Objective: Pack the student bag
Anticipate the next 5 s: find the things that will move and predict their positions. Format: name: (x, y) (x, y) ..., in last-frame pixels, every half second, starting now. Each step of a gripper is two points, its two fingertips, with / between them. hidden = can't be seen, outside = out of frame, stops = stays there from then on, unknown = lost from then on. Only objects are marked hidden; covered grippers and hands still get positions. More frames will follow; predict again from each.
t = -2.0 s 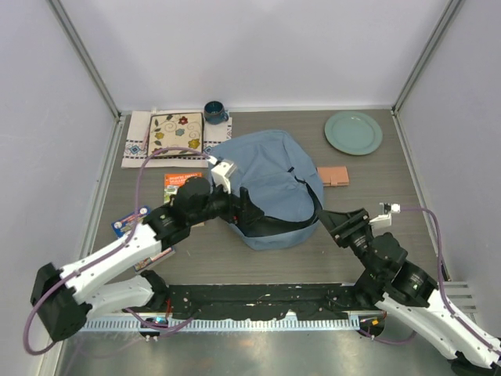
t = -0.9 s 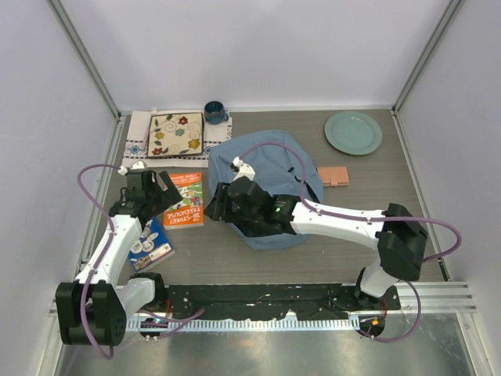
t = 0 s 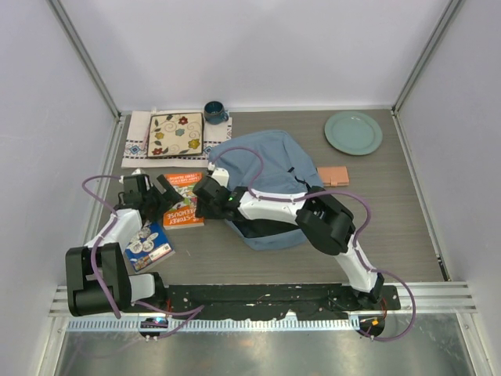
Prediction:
orange paperback book: (184, 201) (187, 198) (188, 195) (188, 195) (185, 186) (202, 172) (228, 177) (244, 186) (251, 197) (244, 211) (240, 216)
robot's left gripper: (164, 214)/(182, 198) (170, 211)/(182, 199) (172, 205)/(183, 195) (177, 203)/(177, 203) (172, 194)/(174, 193) (184, 182)/(185, 182) (205, 184)/(206, 184) (223, 194)/(224, 194) (217, 186)/(226, 187) (230, 180)/(236, 182) (239, 192)/(239, 193)
robot's right gripper: (197, 213)/(209, 213) (197, 212)/(209, 213) (197, 212)/(208, 212) (197, 212)/(208, 213) (205, 202)/(218, 204) (234, 197)/(250, 198) (239, 195)/(254, 197) (251, 192)/(255, 193) (259, 201)/(263, 200) (249, 217)/(252, 215) (247, 219)/(250, 217)

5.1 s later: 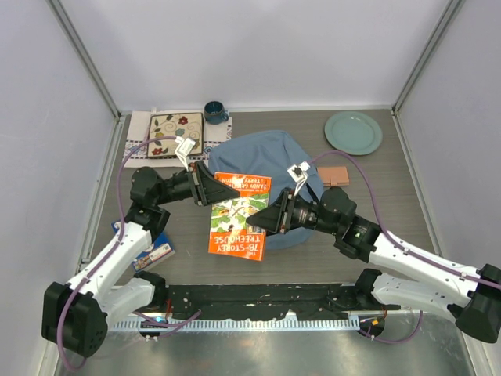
orange paperback book: (240, 216) (232, 198) (231, 193) (230, 187) (234, 189) (239, 190) (266, 191) (290, 191) (305, 190) (307, 194) (314, 201)
robot's left gripper: (239, 191)/(239, 193) (219, 179)/(222, 178) (204, 176)/(205, 173) (213, 176)/(213, 172) (218, 177)/(218, 174) (221, 178)/(221, 175) (225, 186)/(236, 177) (215, 201)/(230, 194) (196, 212)/(214, 203) (193, 219)/(216, 211) (195, 223)/(218, 219)
robot's right gripper: (248, 218)/(251, 216) (280, 206)/(291, 209) (259, 218)/(269, 223) (249, 211)/(257, 216) (248, 206)/(255, 211) (250, 207)/(252, 209) (277, 207)/(279, 209) (296, 211)/(298, 212) (309, 212)/(312, 214) (309, 213)/(313, 214) (317, 219)/(320, 222)

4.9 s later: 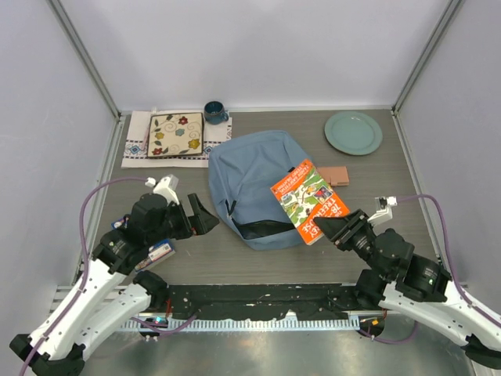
orange paperback book: (310, 201) (350, 197) (355, 204) (357, 207) (358, 209) (354, 212) (327, 216) (300, 218) (285, 205) (270, 192) (264, 196)
robot's left gripper: (195, 225)/(218, 220) (209, 214)/(235, 221) (248, 206)/(269, 229) (262, 208)/(279, 234) (271, 215)/(278, 226) (270, 206)/(270, 206) (257, 172)/(257, 172) (263, 182)/(264, 182) (265, 184)/(266, 184) (263, 188)/(264, 188) (261, 192)/(261, 192)
robot's right gripper: (315, 219)/(318, 221) (350, 216)/(354, 219) (356, 222)/(359, 225) (356, 224)/(360, 228) (358, 226)/(361, 230) (354, 228)/(358, 232) (335, 233)/(338, 237) (304, 229)/(306, 234) (288, 216)/(289, 221) (264, 188)/(265, 193) (269, 206)/(278, 222)

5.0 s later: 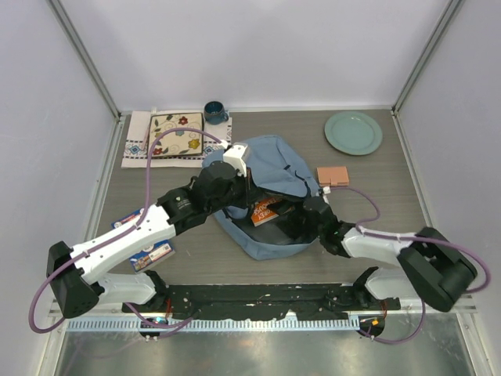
blue paperback book: (143, 239) (143, 239) (143, 239) (143, 239) (143, 239) (143, 239) (143, 239) (143, 239) (143, 239) (151, 233) (160, 225)
robot's left gripper: (261, 192)/(261, 192) (260, 193)/(261, 193) (261, 194)/(261, 195) (263, 198)/(264, 198) (264, 215)/(284, 222) (205, 203)/(232, 202) (143, 223)/(168, 207) (125, 244)/(138, 218) (111, 244)/(124, 218) (122, 251)/(135, 226) (141, 231)/(152, 210)
robot's right gripper: (269, 206)/(278, 222) (284, 222)/(284, 222) (264, 200)/(266, 203) (283, 206)/(289, 214) (324, 205)/(330, 216) (306, 208)/(317, 218) (269, 217)/(283, 221) (251, 231)/(265, 232) (246, 230)/(260, 232) (241, 231)/(255, 232) (207, 222)/(226, 218)

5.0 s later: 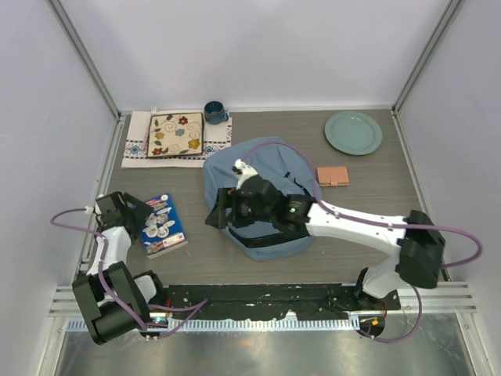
blue paperback book: (160, 226) (174, 223) (176, 221) (175, 219) (175, 215) (180, 192) (211, 186) (241, 192) (249, 189) (260, 196) (251, 204)
robot's left gripper: (140, 232)/(152, 211) (155, 230)/(165, 213) (157, 227)/(165, 215) (159, 222)/(165, 211) (165, 219)/(166, 217) (165, 192)/(167, 190) (206, 187)/(207, 186) (227, 187)/(228, 186) (234, 186)/(235, 186) (228, 182)/(233, 180) (240, 184)/(245, 180)
robot's right gripper: (207, 222)/(227, 219) (185, 227)/(205, 225) (185, 226)/(200, 225) (184, 226)/(199, 225) (184, 226)/(201, 226) (215, 202)/(233, 202) (242, 206)/(258, 208) (248, 209)/(264, 213) (249, 211)/(252, 212) (259, 218)/(263, 218) (254, 227)/(256, 227)

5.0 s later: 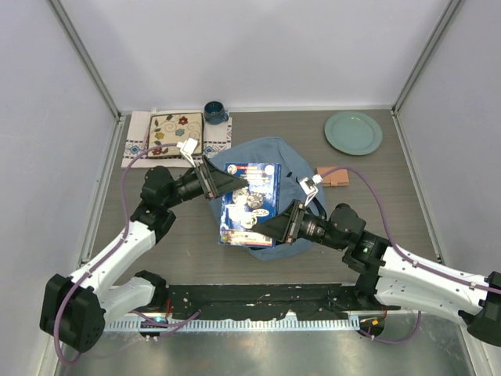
blue paperback book: (250, 204) (245, 208) (237, 207) (220, 200) (219, 196) (221, 193) (223, 193) (231, 192) (285, 184) (355, 184) (365, 199)
robot's left gripper: (241, 185)/(246, 181) (246, 184)/(246, 184) (228, 183)/(230, 182) (203, 185)/(204, 181) (202, 183)/(203, 179) (204, 179)/(204, 175) (207, 179)/(207, 176) (211, 181)/(211, 177) (230, 191)/(244, 187) (267, 224)/(288, 243) (265, 218)/(285, 241)
robot's right gripper: (253, 227)/(255, 227) (252, 231)/(253, 230) (278, 212)/(287, 215) (269, 225)/(280, 229) (251, 229)/(260, 231) (246, 219)/(256, 224) (231, 211)/(238, 215) (238, 208)/(240, 210) (289, 202)/(292, 204) (354, 202)/(358, 206) (362, 214)/(366, 218)

